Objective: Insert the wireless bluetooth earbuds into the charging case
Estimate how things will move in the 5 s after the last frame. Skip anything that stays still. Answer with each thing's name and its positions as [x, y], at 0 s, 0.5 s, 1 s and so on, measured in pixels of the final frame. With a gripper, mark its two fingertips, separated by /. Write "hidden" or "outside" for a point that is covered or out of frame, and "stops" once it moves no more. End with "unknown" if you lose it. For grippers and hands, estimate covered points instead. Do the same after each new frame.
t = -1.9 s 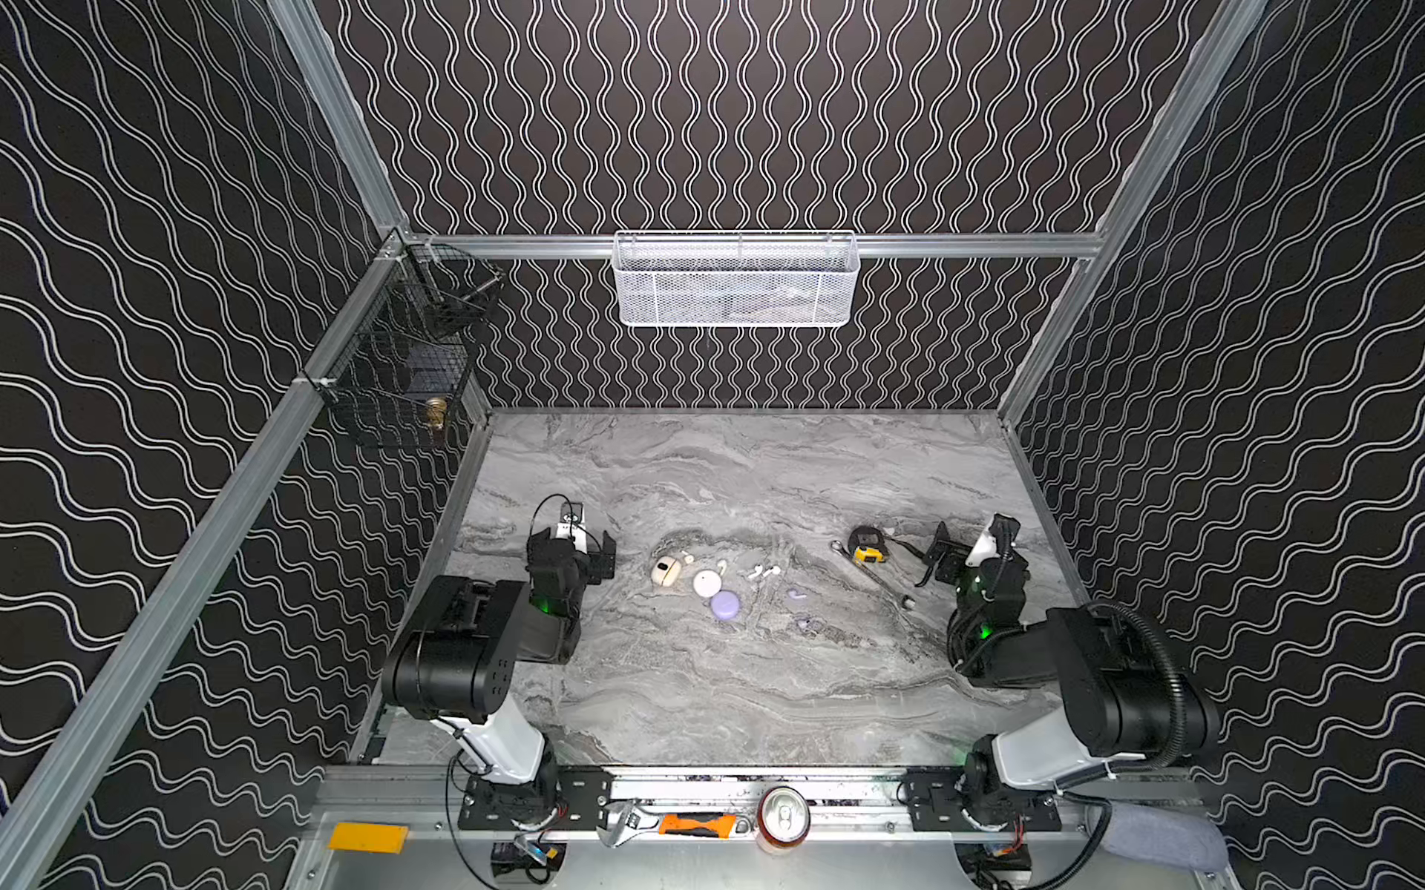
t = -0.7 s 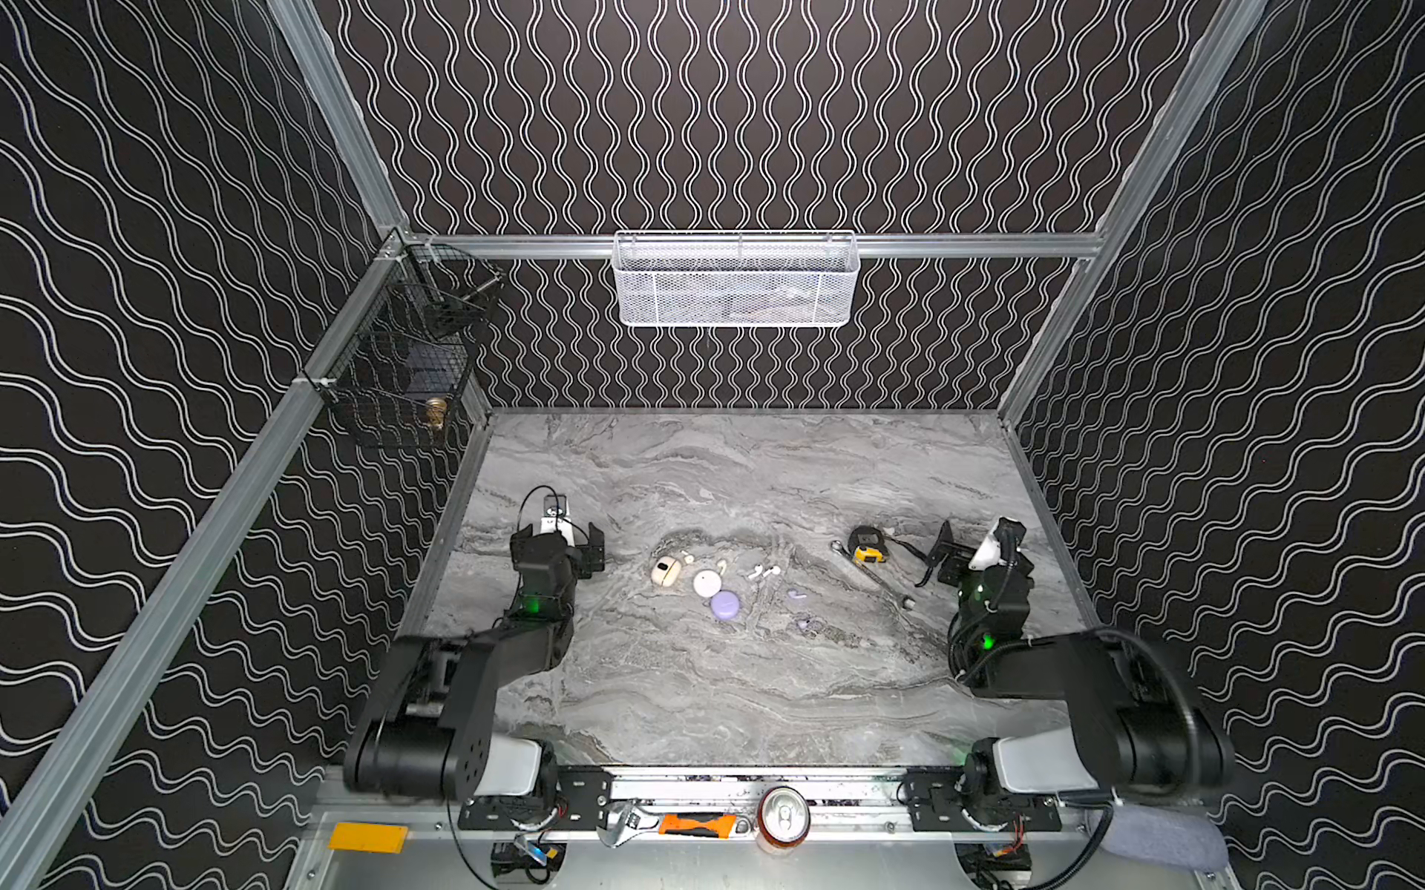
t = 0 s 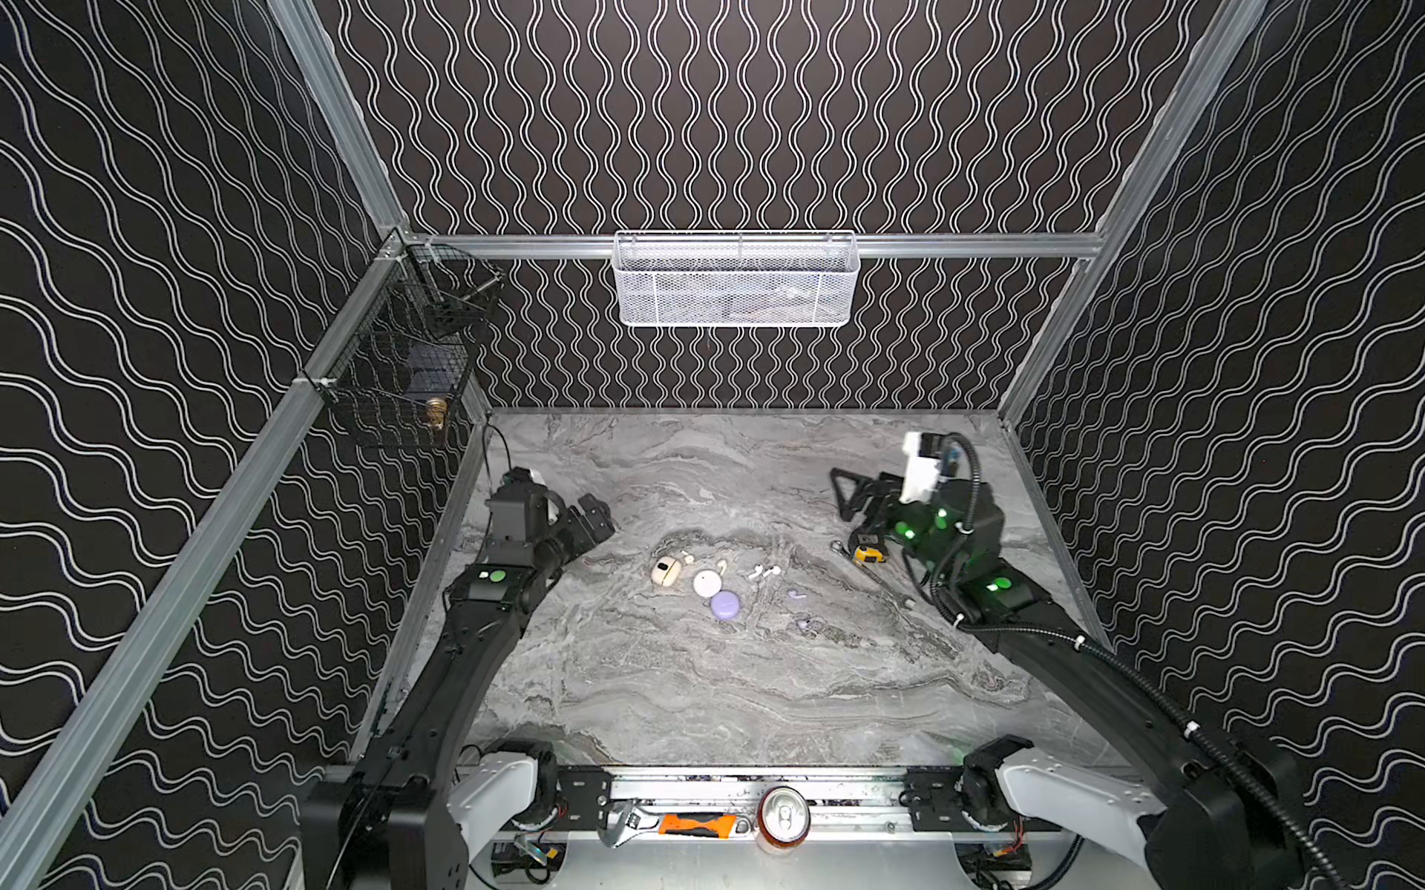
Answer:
cream earbud charging case: [666, 572] [666, 572] hidden hidden hidden hidden hidden hidden hidden [661, 685] [659, 681]
robot's left gripper: [558, 534]/[604, 505] [572, 574]/[609, 541] [537, 577]/[577, 540] [509, 592]/[549, 549] [507, 594]/[548, 551] [507, 595]/[548, 551] [516, 585]/[558, 545] [551, 564]/[593, 531] [572, 604]/[617, 581] [592, 631]/[632, 608] [592, 631]/[632, 606]
robot's right gripper: [837, 470]/[883, 472] [679, 547]/[723, 530] [649, 564]/[699, 561] [637, 565]/[679, 568] [640, 566]/[674, 568] [653, 573]/[682, 568] [668, 616]/[687, 601] [664, 665]/[678, 643] [659, 703]/[676, 669] [678, 705]/[700, 665] [659, 697]/[676, 662]

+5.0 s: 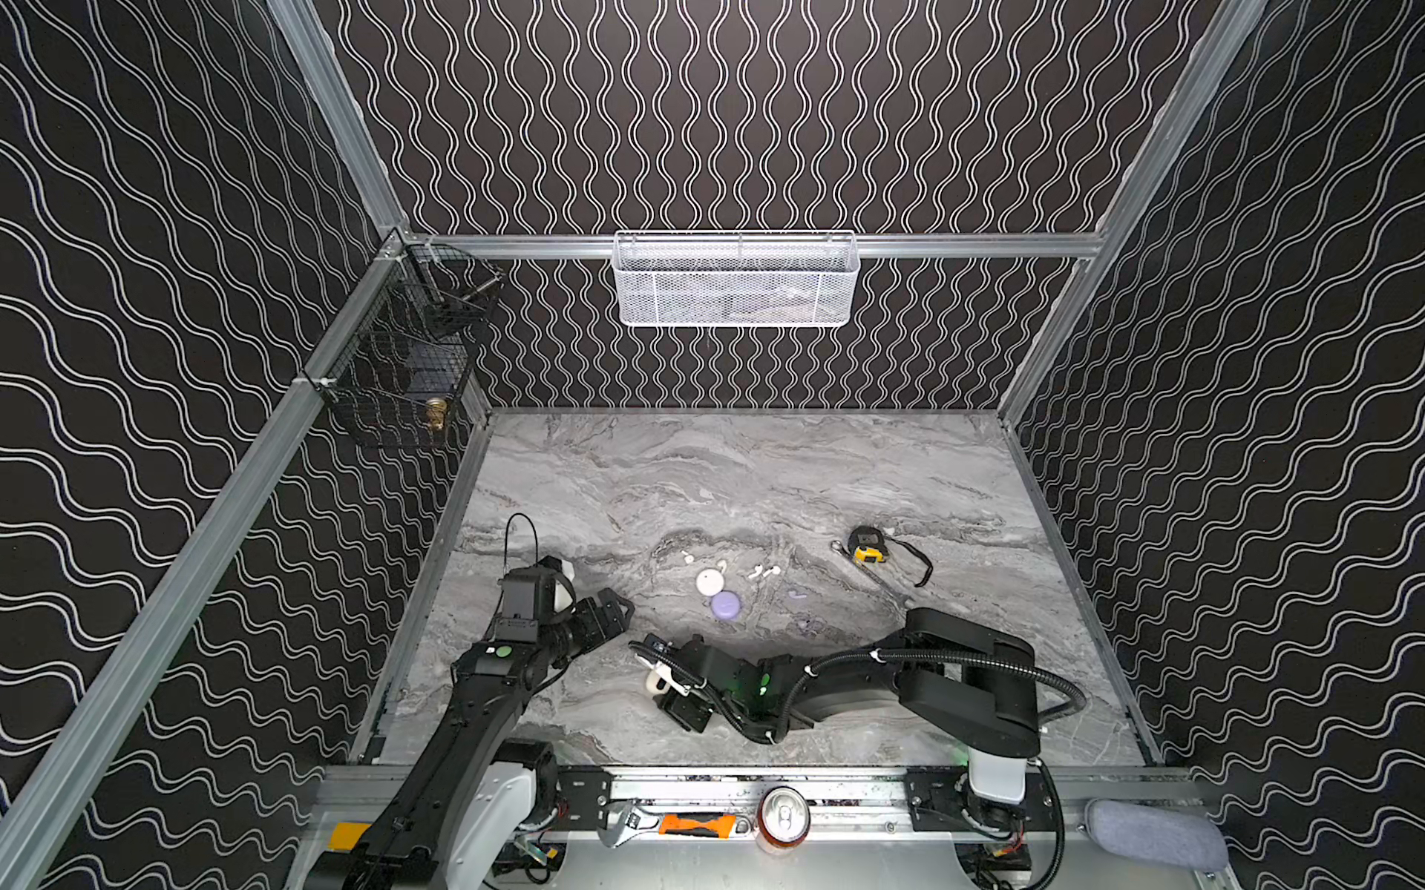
cream earbud charging case: [659, 681] [672, 676] [704, 587] [707, 530] [702, 519] [700, 514] [697, 512] [693, 513] [700, 516] [707, 526] [731, 588]
robot's left gripper: [592, 631]/[632, 606] [599, 627]/[636, 604] [627, 545]/[651, 537] [644, 491]/[662, 500] [683, 508]/[702, 523] [689, 517]/[705, 533] [695, 521]/[705, 531] [694, 520]/[702, 527] [699, 524]/[702, 527] [702, 522]/[707, 528] [730, 591]/[734, 601]
robot's right gripper: [659, 697]/[676, 663] [671, 690]/[681, 669] [700, 596]/[718, 573] [706, 536]/[725, 510] [696, 532]/[714, 505] [693, 528]/[710, 500] [692, 527]/[709, 500] [687, 530]/[703, 502] [687, 555]/[719, 498] [766, 574]/[819, 505] [764, 587]/[805, 533]

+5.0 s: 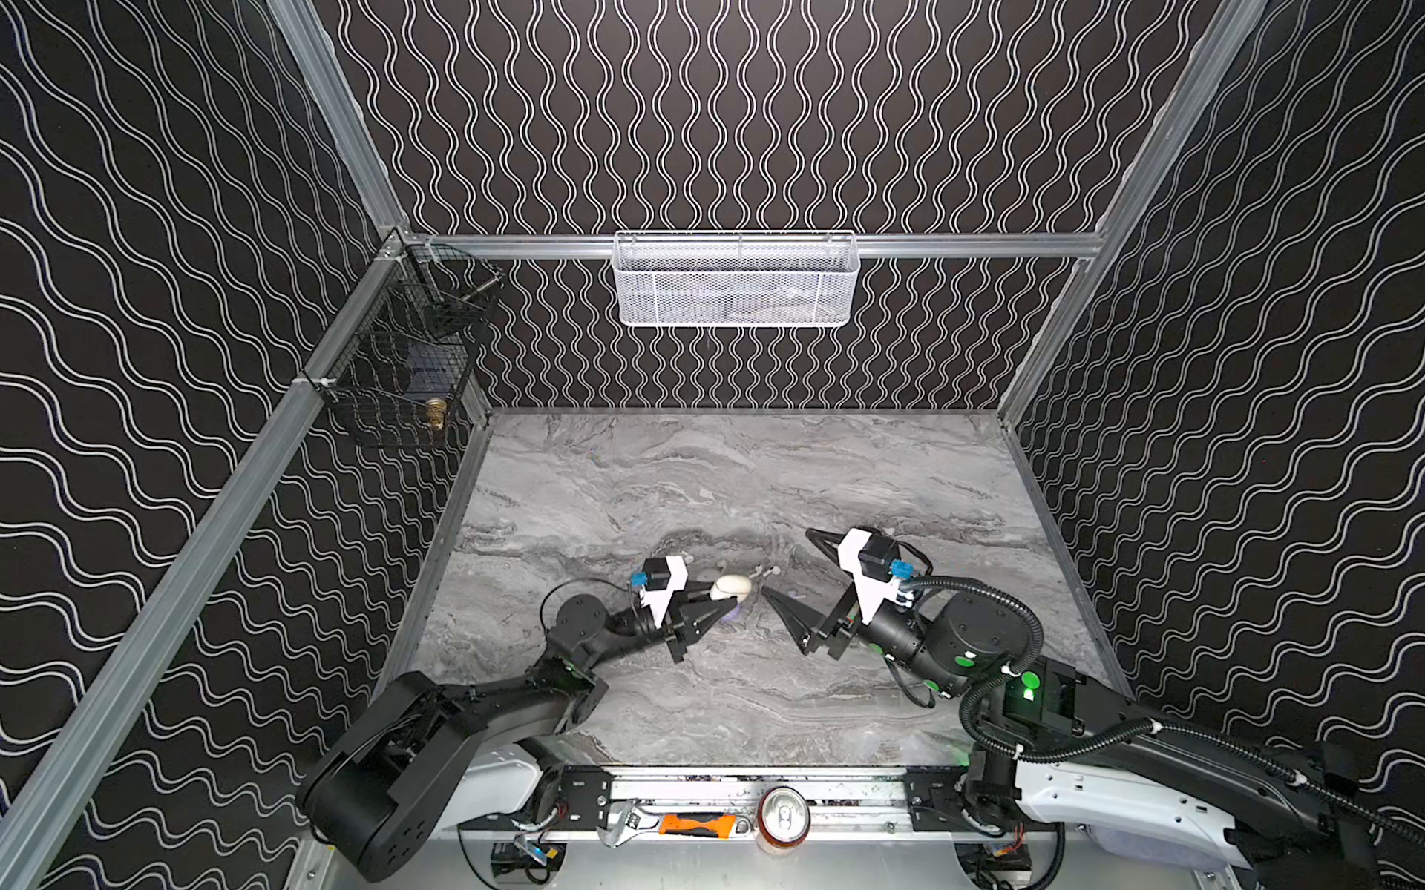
cream earbud charging case: [730, 587] [738, 595] [743, 602] [747, 605] [748, 609] [737, 599] [688, 558] [673, 551] [661, 545] stops
robot's left gripper: [730, 587]/[734, 597] [737, 593]/[741, 606] [744, 600]/[746, 614] [748, 606]/[750, 619] [749, 612]/[751, 627] [737, 604]/[740, 617] [687, 565]/[695, 574] [670, 555]/[678, 562] [660, 552]/[669, 558] stops
robot's right gripper: [766, 586]/[807, 532] [749, 602]/[774, 550] [744, 604]/[765, 557] [742, 609]/[762, 559] [755, 574]/[783, 529] [792, 499]/[832, 482] [774, 518]/[802, 518] [719, 554]/[744, 551] [709, 559]/[733, 554] [725, 571]/[744, 566] [721, 567]/[740, 562]

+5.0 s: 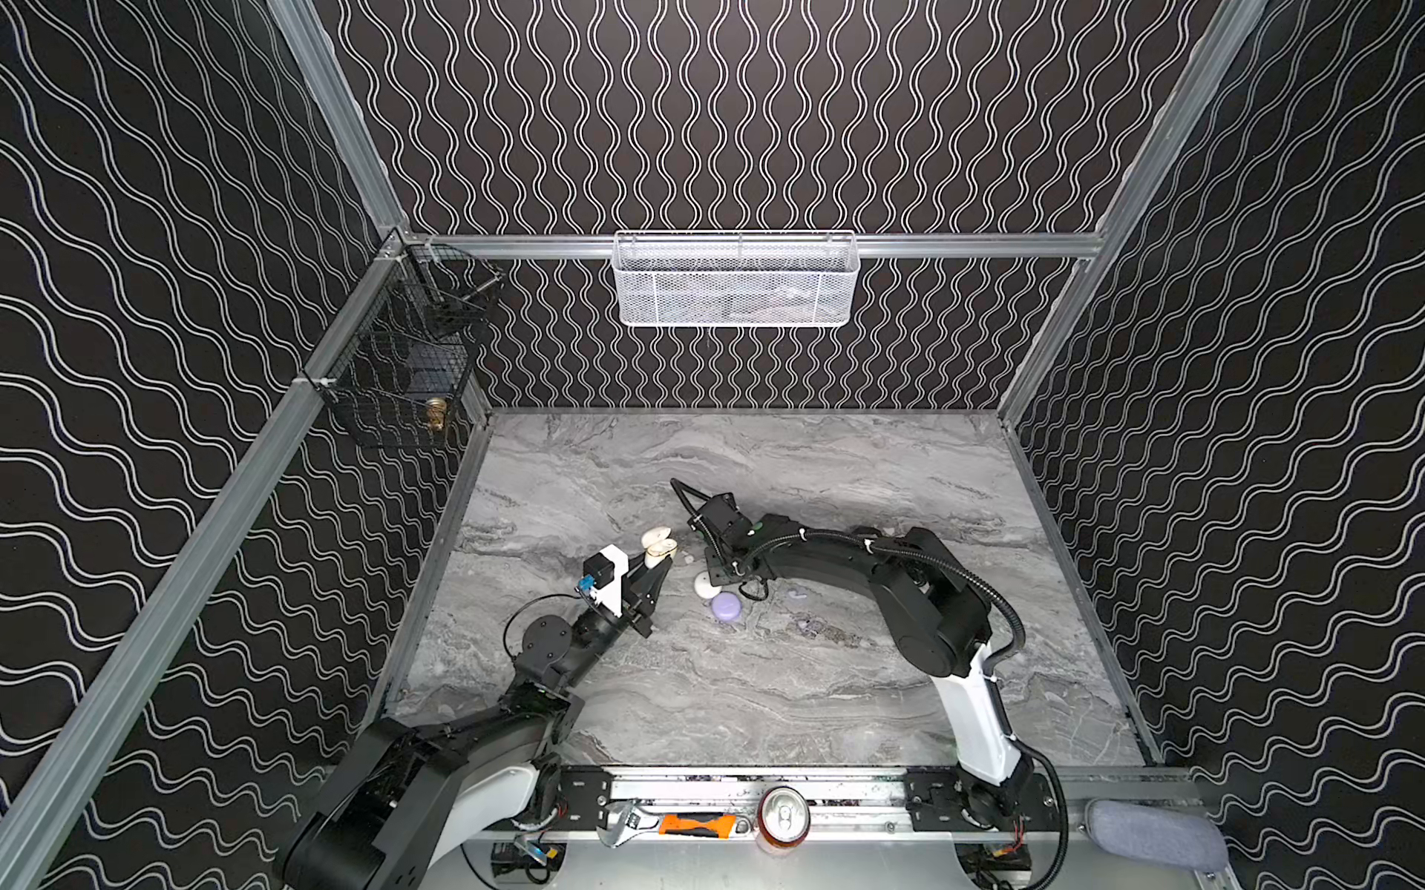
robot's left gripper: [659, 552]/[668, 558] [659, 551]/[668, 557] [660, 552]/[669, 558] [662, 554]/[671, 560] [670, 559]/[678, 567] [680, 562]/[688, 572] [674, 538]/[682, 549] [683, 554]/[690, 566] [684, 557]/[691, 570] stops
robot's right gripper: [721, 567]/[740, 562] [720, 565]/[737, 561] [722, 565]/[733, 562] [733, 565]/[741, 563] [742, 521]/[751, 519] [713, 544]/[722, 539] [719, 532]/[728, 526] [689, 539]/[697, 532] stops

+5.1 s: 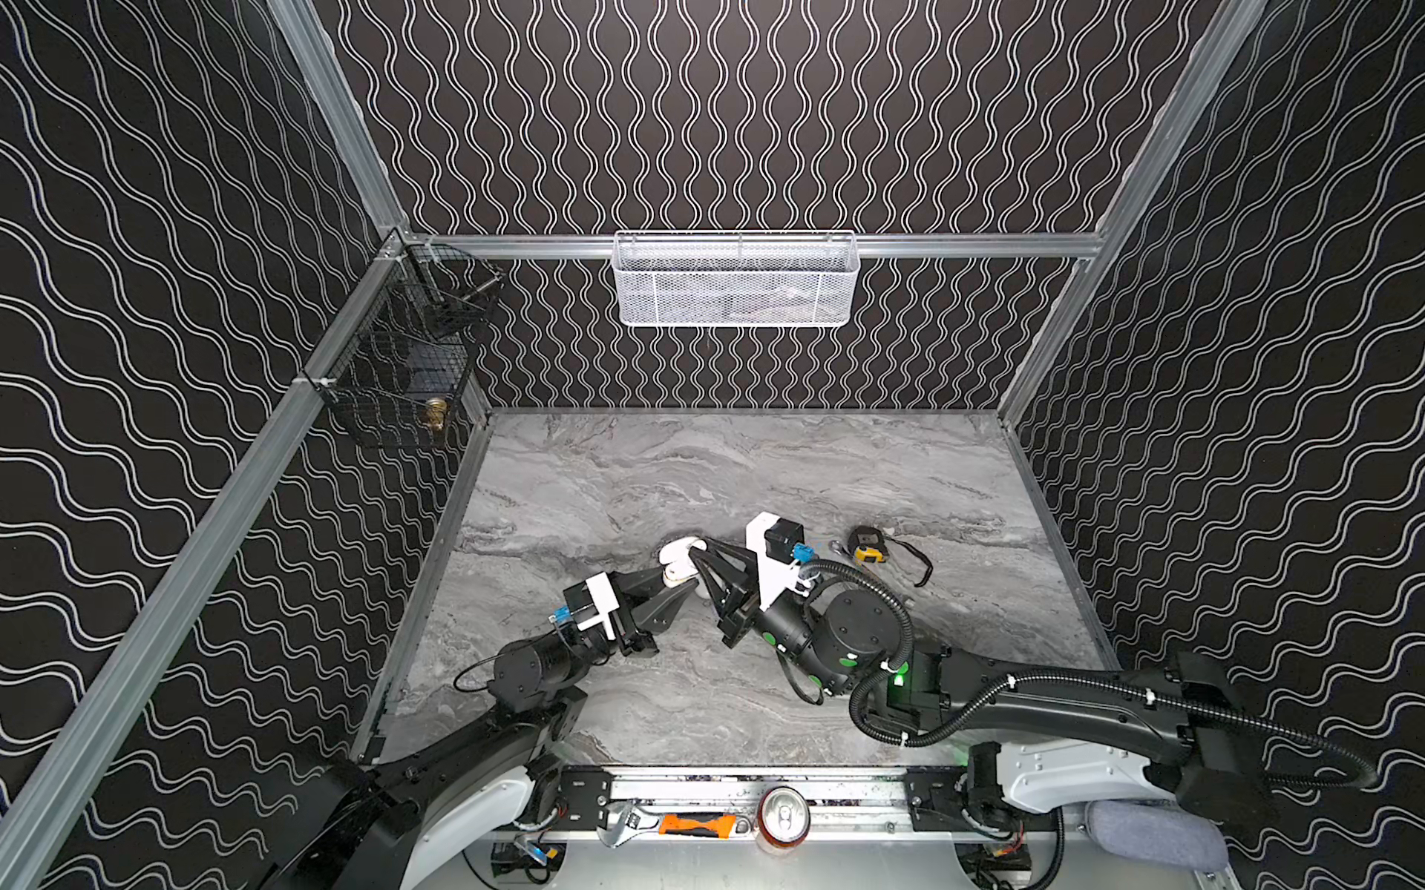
cream earbud charging case: [681, 561] [681, 563] [686, 567] [686, 567] [679, 562] [661, 530] [635, 521] [625, 521] stops
small cream earbud: [695, 545] [695, 547] [699, 554] [701, 564] [700, 661] [699, 692] hidden hidden hidden [699, 692] [699, 692]
robot's left gripper: [687, 565]/[693, 578] [686, 567]/[693, 580] [688, 570]/[694, 583] [689, 573]/[695, 586] [680, 565]/[687, 577] [669, 541]/[678, 550] [639, 526]/[649, 530] [623, 528]/[634, 531] stops
robot's right gripper: [695, 548]/[703, 541] [695, 551]/[704, 544] [697, 561]/[706, 553] [701, 568]/[709, 561] [687, 591]/[698, 580] [716, 569]/[733, 555] [687, 690]/[700, 660] [671, 781]/[677, 750] [675, 794]/[680, 768] [673, 780]/[676, 768] [680, 750]/[684, 740]

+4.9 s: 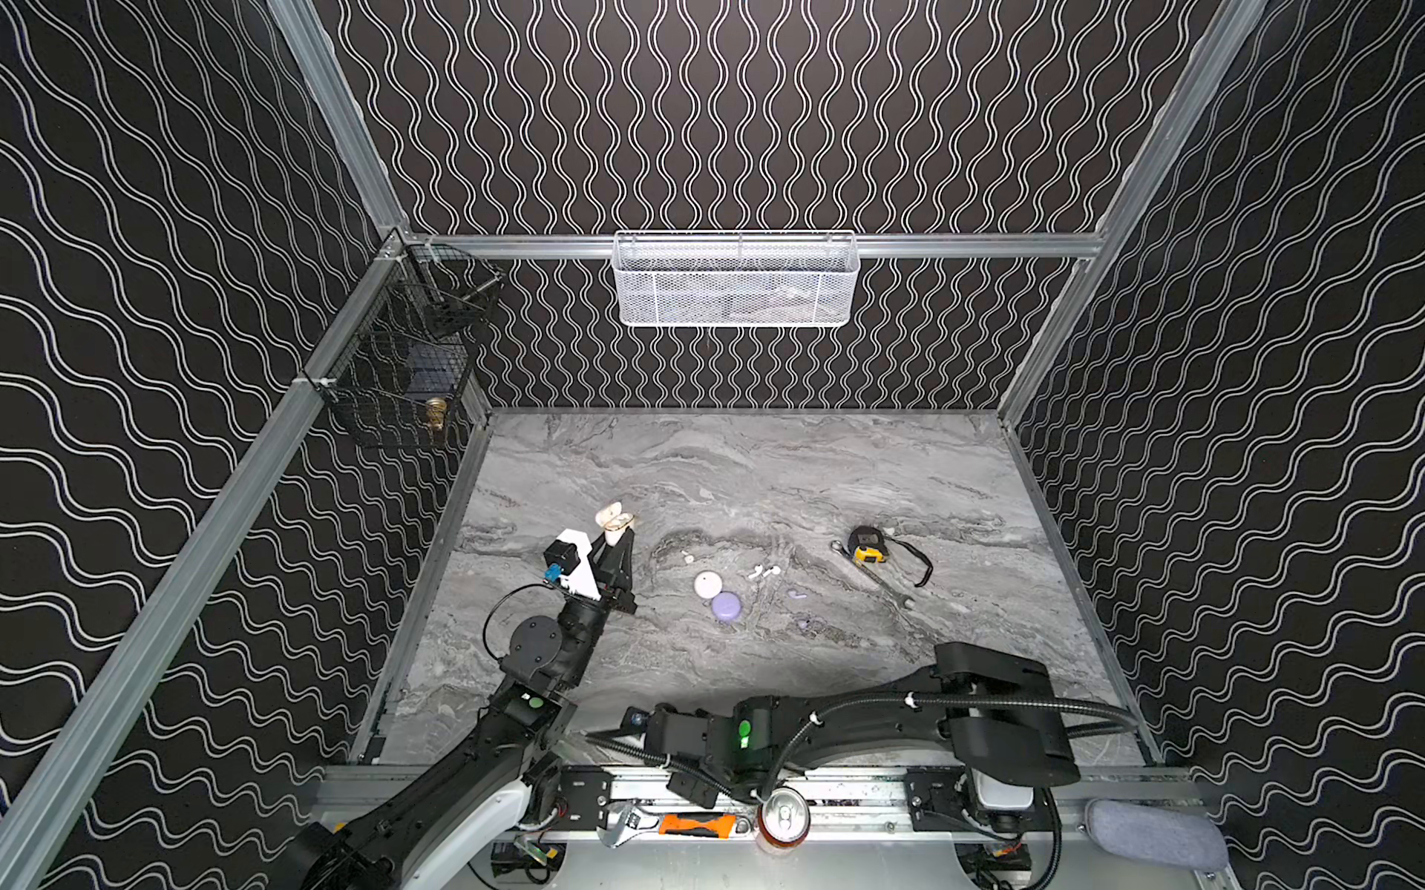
robot's right gripper: [676, 765]/[679, 755] [705, 679]/[713, 671] [710, 665]/[731, 656] [716, 665]/[740, 654] [708, 675]/[733, 661] [713, 675]/[734, 664] [704, 696]/[729, 679] [710, 689]/[722, 681] [728, 683]/[745, 674] [726, 694]/[745, 683] [720, 697]/[737, 689]

